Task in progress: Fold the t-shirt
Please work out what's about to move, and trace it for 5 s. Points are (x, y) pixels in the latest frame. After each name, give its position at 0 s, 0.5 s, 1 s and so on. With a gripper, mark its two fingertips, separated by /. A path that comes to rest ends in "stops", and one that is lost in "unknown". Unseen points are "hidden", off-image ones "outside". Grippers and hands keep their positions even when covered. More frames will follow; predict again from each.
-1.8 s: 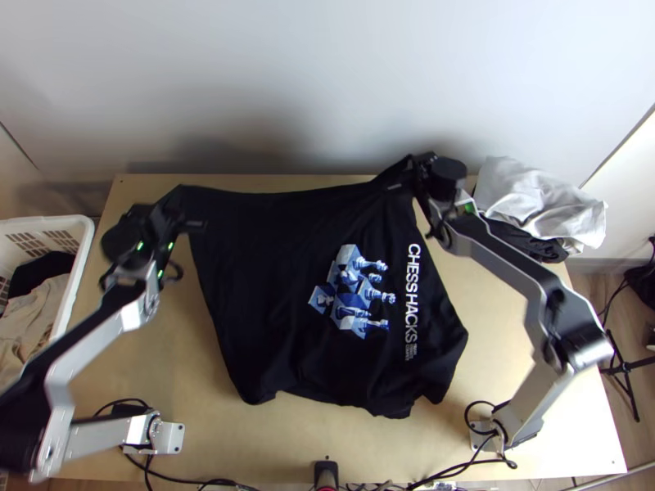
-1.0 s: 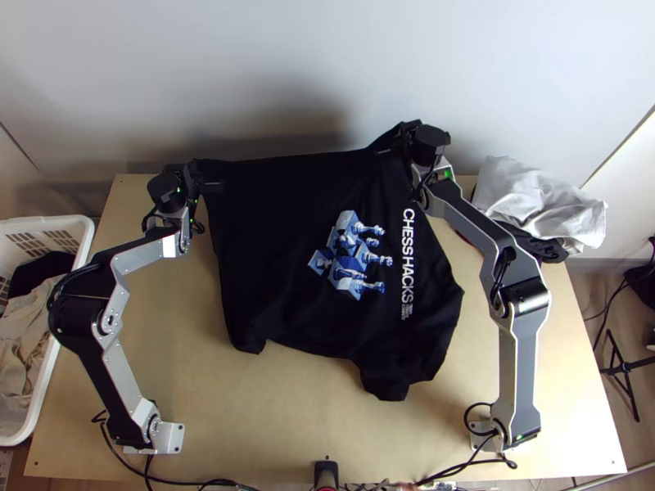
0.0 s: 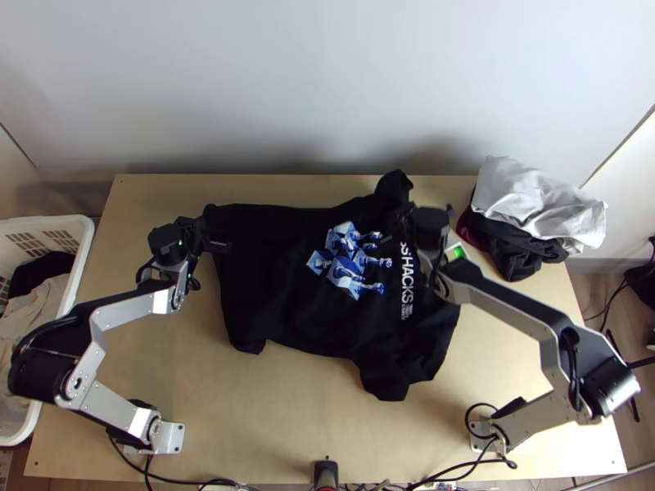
robot's left gripper: (205, 217)/(205, 217) (210, 239)/(210, 239) (197, 251)/(228, 259) (200, 293)/(232, 307) (207, 303)/(238, 318) (226, 315)/(254, 333) (207, 327)/(237, 341) (225, 345)/(253, 356) (241, 350)/(267, 358) (244, 335)/(245, 335) (230, 332)/(230, 332)
robot's right gripper: (402, 203)/(403, 202) (393, 242)/(394, 241) (383, 251)/(418, 232) (404, 282)/(442, 266) (387, 342)/(418, 323) (381, 376)/(409, 357) (380, 380)/(407, 360) (377, 376)/(404, 355) (376, 372)/(403, 352) (376, 373)/(403, 352) (376, 382)/(403, 364)

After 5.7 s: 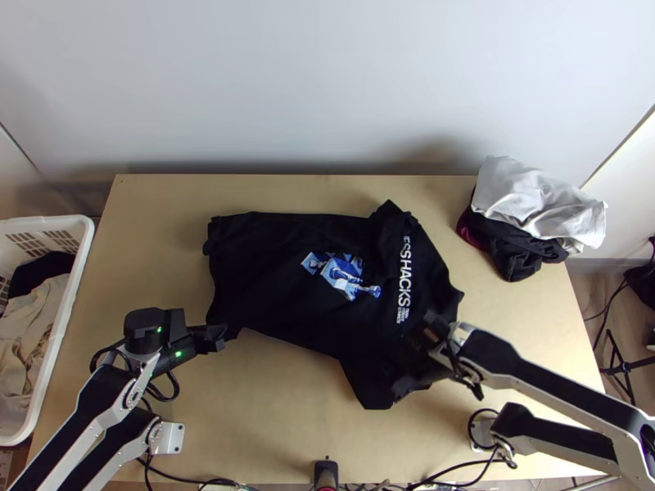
black printed t-shirt: (332, 289) (331, 289) (330, 288) (327, 279) (322, 267) (317, 258) stops
robot's left gripper: (225, 328)/(225, 328) (224, 329)/(224, 329) (222, 331)/(222, 331) (215, 321)/(215, 321) (196, 287)/(197, 287) (198, 253)/(199, 253) (198, 238)/(198, 238) (203, 244)/(204, 243) (196, 255)/(212, 235) (176, 260)/(192, 241) (192, 262)/(209, 246)
robot's right gripper: (379, 389)/(403, 371) (385, 385)/(408, 367) (396, 374)/(397, 373) (396, 348)/(396, 348) (405, 274)/(405, 274) (402, 227)/(402, 227) (396, 219)/(396, 219) (394, 233)/(394, 233) (385, 231)/(413, 223) (412, 212)/(448, 203) (414, 212)/(454, 201)

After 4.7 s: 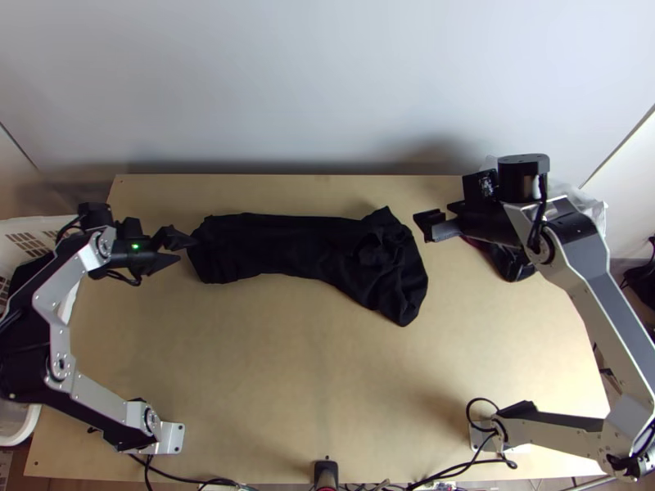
black printed t-shirt: (315, 258) (315, 258) (314, 258) (301, 260) (272, 267) (300, 266) (323, 268) (328, 269) stops
robot's left gripper: (180, 260)/(197, 243) (198, 259)/(215, 244) (226, 258)/(239, 244) (200, 257)/(200, 256) (167, 274)/(168, 273) (241, 246)/(242, 245) (333, 266)/(335, 266) (352, 275)/(380, 273) (345, 231)/(374, 220) (227, 227)/(252, 218) (176, 249)/(202, 237)
robot's right gripper: (411, 217)/(448, 206) (418, 208)/(459, 198) (423, 209)/(465, 200) (417, 215)/(459, 206) (408, 223)/(449, 213) (406, 231)/(446, 221) (413, 234)/(452, 225) (418, 245)/(458, 236) (418, 247)/(457, 239) (384, 276)/(417, 276) (364, 305)/(393, 317)

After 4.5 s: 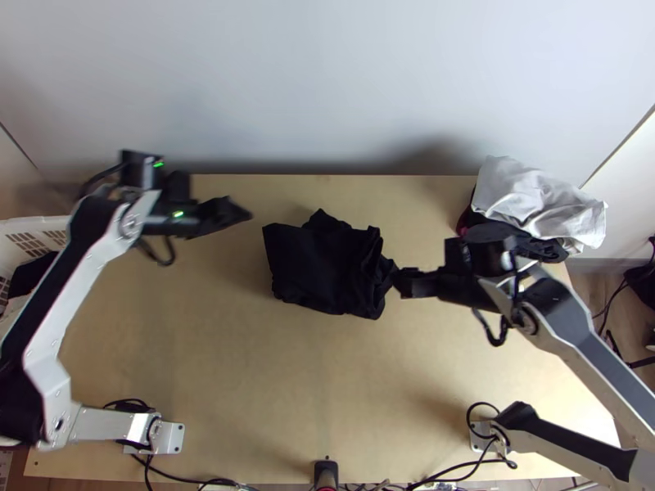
black printed t-shirt: (329, 266) (329, 266) (329, 266) (329, 266) (329, 266) (327, 265) (326, 257) (331, 244) (347, 226) (411, 189) (477, 144)
robot's left gripper: (227, 227)/(252, 218) (176, 249)/(202, 237) (159, 251)/(185, 238) (155, 253)/(182, 239) (147, 257)/(176, 244) (143, 259)/(172, 247) (139, 259)/(168, 246) (136, 259)/(165, 247) (138, 260)/(167, 248) (140, 262)/(169, 249) (146, 269)/(174, 256)
robot's right gripper: (384, 276)/(417, 276) (364, 305)/(393, 317) (352, 316)/(380, 327) (348, 289)/(372, 302) (350, 295)/(375, 307) (347, 296)/(372, 307) (347, 269)/(365, 278) (351, 237)/(354, 238) (368, 201)/(371, 201) (417, 161)/(420, 162) (498, 98)/(501, 99)

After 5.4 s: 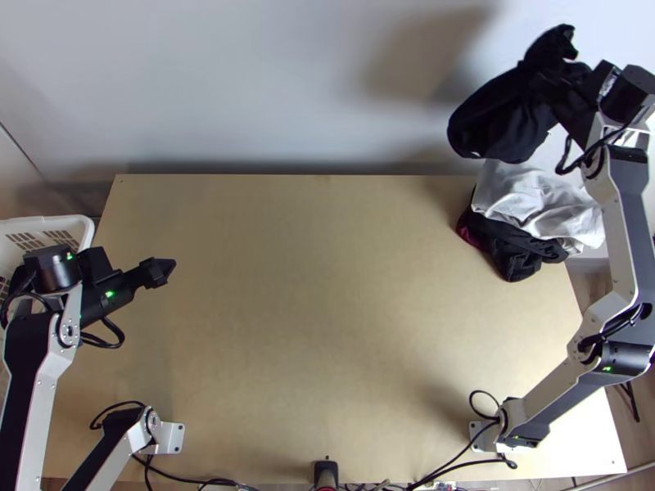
black printed t-shirt: (515, 104) (527, 157) (540, 193) (547, 199) (544, 200) (544, 200) (543, 200) (538, 211) stops
robot's left gripper: (149, 276)/(176, 263) (154, 281)/(181, 269) (155, 284)/(182, 272) (151, 288)/(179, 277) (151, 292)/(178, 281) (150, 301)/(178, 289) (149, 303)/(176, 291) (146, 305)/(174, 293) (146, 307)/(173, 295) (144, 309)/(172, 297) (138, 297)/(167, 287)
robot's right gripper: (539, 68)/(542, 70) (572, 143)/(575, 145) (565, 214)/(568, 216) (577, 214)/(600, 224) (572, 201)/(607, 214) (561, 154)/(562, 155) (529, 168)/(529, 168) (510, 203)/(510, 203) (506, 215)/(506, 215) (520, 165)/(552, 174) (523, 184)/(564, 190)

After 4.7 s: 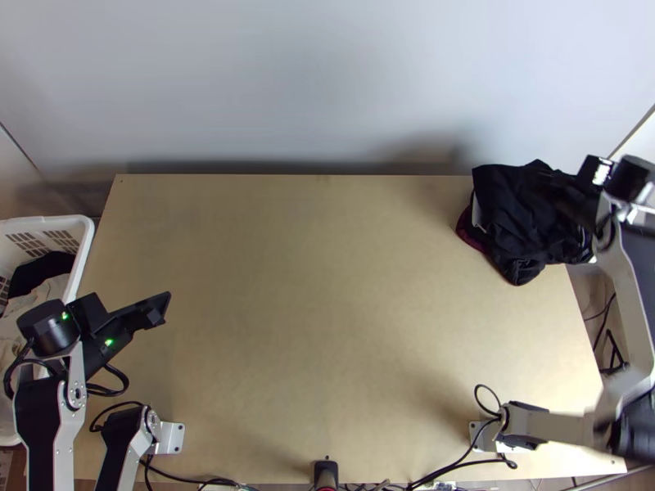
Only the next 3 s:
robot's left gripper: (143, 305)/(171, 294) (134, 290)/(163, 282) (114, 277)/(147, 272) (112, 281)/(148, 282) (150, 292)/(181, 297) (161, 302)/(192, 305) (152, 305)/(184, 304)
robot's right gripper: (520, 167)/(556, 176) (540, 212)/(585, 217) (559, 273)/(607, 280) (527, 279)/(570, 283) (470, 295)/(511, 289) (453, 308)/(492, 299) (458, 307)/(496, 300)

